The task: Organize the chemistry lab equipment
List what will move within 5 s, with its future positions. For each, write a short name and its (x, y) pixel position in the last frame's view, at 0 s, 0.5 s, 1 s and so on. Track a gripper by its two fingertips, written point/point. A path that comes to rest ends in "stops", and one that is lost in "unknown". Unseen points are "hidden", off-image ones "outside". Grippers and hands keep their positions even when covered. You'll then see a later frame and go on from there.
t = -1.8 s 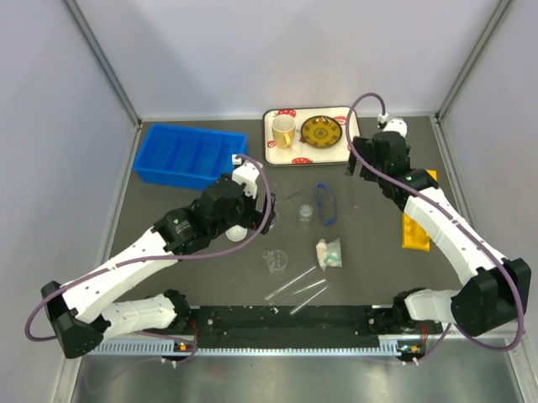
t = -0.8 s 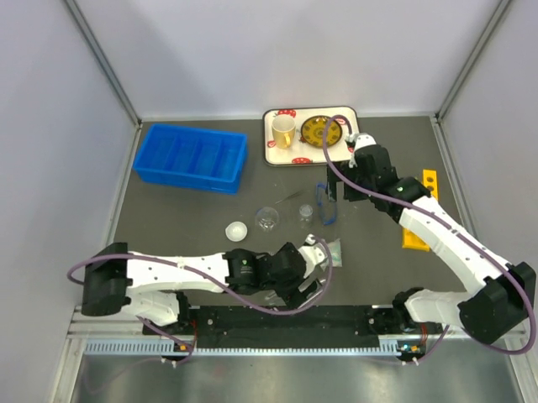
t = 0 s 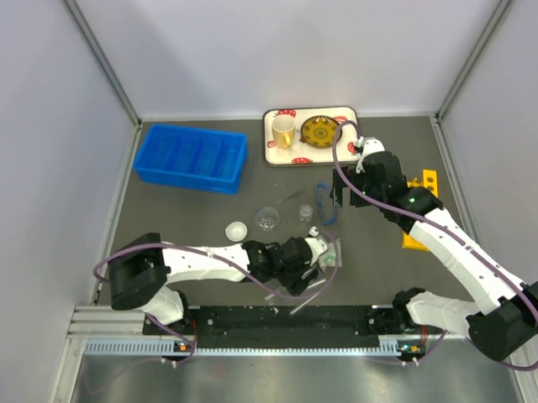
clear glass test tube: (290, 284) (290, 284) (289, 283) (288, 281) (284, 281) (292, 271) (312, 255) stops
robot's left gripper: (289, 267)/(304, 287) (287, 267)/(301, 284) (282, 271)/(294, 286) (287, 275)/(292, 281) (285, 278)/(288, 281) (289, 271)/(292, 274) (312, 255)/(314, 259) (317, 245)/(317, 249) (317, 251)/(317, 254) (320, 248)/(320, 251) (319, 244)/(319, 247)
robot's right gripper: (332, 194)/(362, 190) (331, 197)/(361, 192) (332, 201)/(361, 196) (331, 202)/(360, 197) (330, 203)/(359, 198) (332, 205)/(361, 200) (331, 214)/(353, 203) (328, 232)/(341, 216) (328, 232)/(336, 221) (331, 235)/(336, 226) (330, 238)/(334, 232)

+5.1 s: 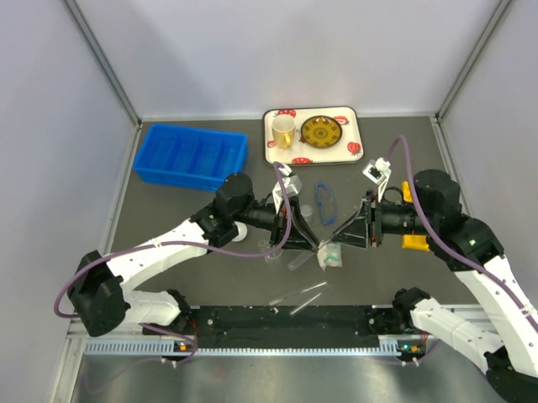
clear glass test tube: (314, 251) (314, 251) (314, 251) (313, 244) (364, 211) (411, 181) (425, 173) (438, 166) (440, 165) (437, 169) (432, 175)
robot's left gripper: (319, 244)/(319, 248) (319, 245)/(319, 248) (319, 245)/(318, 248) (319, 235)/(318, 251) (276, 204)/(296, 214) (257, 224)/(276, 233) (253, 237)/(270, 247) (248, 240)/(265, 250) stops
robot's right gripper: (330, 237)/(333, 233) (329, 236)/(333, 230) (329, 233)/(331, 230) (328, 225)/(330, 223) (350, 195)/(355, 194) (416, 166)/(422, 168) (453, 154)/(459, 156) (449, 155)/(455, 157) (447, 149)/(452, 152) (445, 153)/(450, 156) (436, 169)/(441, 172)

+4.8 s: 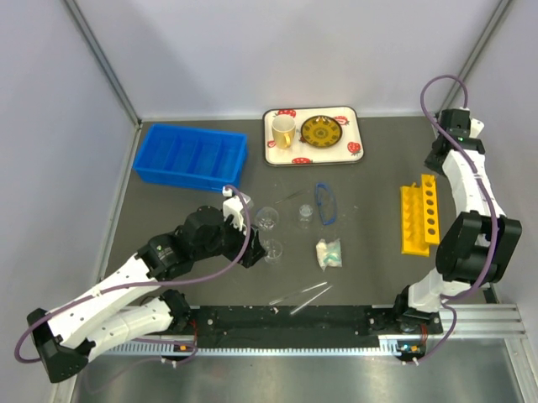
clear glass test tube: (298, 293) (298, 293) (298, 293) (298, 293) (298, 293) (298, 293) (298, 293) (298, 293) (300, 278) (304, 240) (308, 245)
robot's left gripper: (249, 241)/(266, 252) (249, 241)/(266, 252) (249, 241)/(266, 252) (253, 246)/(270, 256) (270, 274)/(286, 289) (278, 287)/(290, 303) (283, 289)/(292, 301) (296, 295)/(299, 299) (285, 281)/(288, 285) (295, 245)/(297, 249) (306, 247)/(306, 251)
robot's right gripper: (436, 170)/(441, 172) (435, 170)/(442, 174) (430, 170)/(446, 179) (417, 147)/(440, 155) (358, 202)/(380, 200) (356, 222)/(376, 219) (355, 225)/(374, 222) (353, 225)/(373, 223) (353, 224)/(373, 222) (339, 212)/(355, 206) (325, 224)/(334, 213)

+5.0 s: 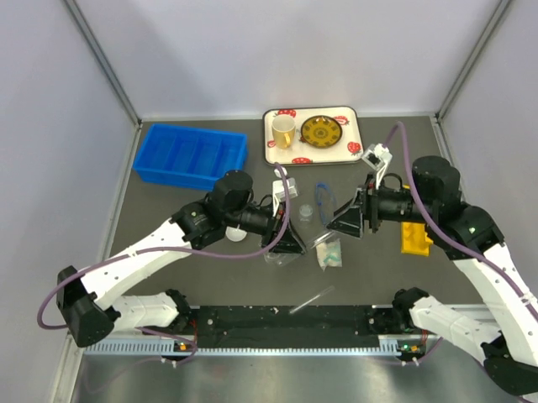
clear glass test tube: (308, 246) (308, 245) (308, 245) (313, 236) (339, 199) (408, 175) (438, 177) (442, 177) (441, 177) (436, 179) (433, 180)
robot's left gripper: (306, 248)/(306, 251) (305, 246)/(305, 249) (306, 245)/(306, 248) (308, 233)/(309, 248) (263, 208)/(284, 226) (245, 234)/(267, 251) (247, 240)/(267, 258) stops
robot's right gripper: (325, 224)/(334, 214) (324, 229)/(331, 219) (327, 227)/(329, 223) (328, 225)/(330, 222) (343, 190)/(348, 188) (425, 165)/(431, 166) (447, 170)/(453, 172) (447, 168)/(453, 171) (445, 169)/(450, 171) (438, 173)/(444, 175) (435, 175)/(440, 177)

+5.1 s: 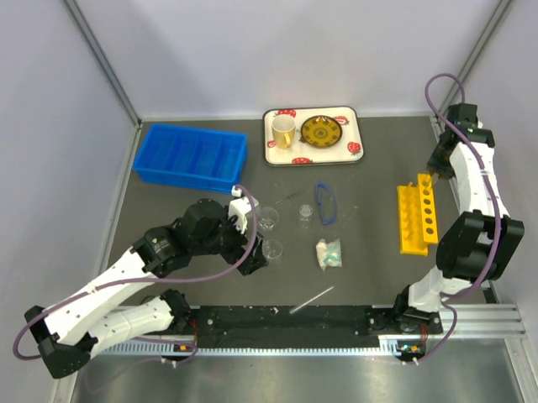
clear glass test tube: (311, 300) (311, 300) (311, 300) (311, 300) (311, 300) (311, 300) (306, 293) (304, 291) (299, 268) (288, 253) (282, 244)
robot's left gripper: (248, 243)/(267, 262) (249, 244)/(268, 263) (250, 242)/(269, 261) (262, 250)/(281, 269) (293, 284)/(311, 306) (297, 282)/(315, 303) (303, 287)/(310, 294) (305, 289)/(305, 289) (298, 268)/(298, 268) (286, 248)/(286, 248) (281, 243)/(281, 243)
robot's right gripper: (435, 175)/(440, 177) (430, 177)/(438, 181) (427, 171)/(444, 179) (413, 157)/(436, 162) (381, 208)/(400, 209) (368, 214)/(385, 215) (366, 212)/(383, 213) (364, 209)/(380, 210) (359, 192)/(375, 192) (321, 196)/(330, 191) (299, 215)/(305, 207)

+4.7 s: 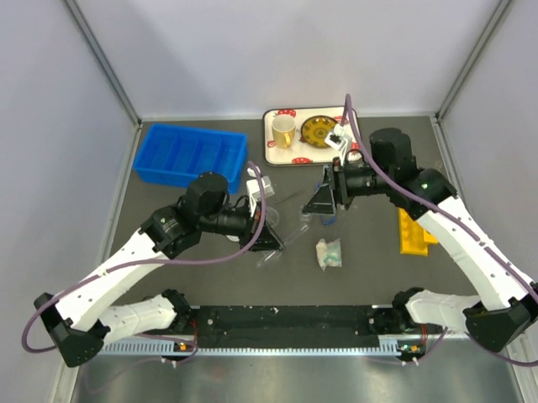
clear glass test tube: (283, 245) (280, 244) (280, 243) (280, 242) (282, 239) (307, 218) (377, 176) (430, 182) (444, 190) (442, 188) (440, 187)
robot's left gripper: (284, 246)/(284, 246) (280, 243)/(280, 243) (281, 244)/(281, 244) (280, 242)/(280, 242) (280, 235)/(281, 243) (265, 212)/(275, 221) (244, 207)/(258, 215) (244, 221)/(258, 229) (249, 227)/(261, 235) (252, 230)/(265, 237) (253, 230)/(266, 238)
robot's right gripper: (301, 210)/(308, 203) (296, 227)/(302, 218) (291, 232)/(294, 224) (291, 229)/(293, 225) (292, 226)/(293, 224) (305, 214)/(307, 212) (377, 170)/(382, 170) (438, 174)/(443, 176) (452, 186)/(457, 188) (445, 182)/(450, 185) (444, 181)/(448, 183)

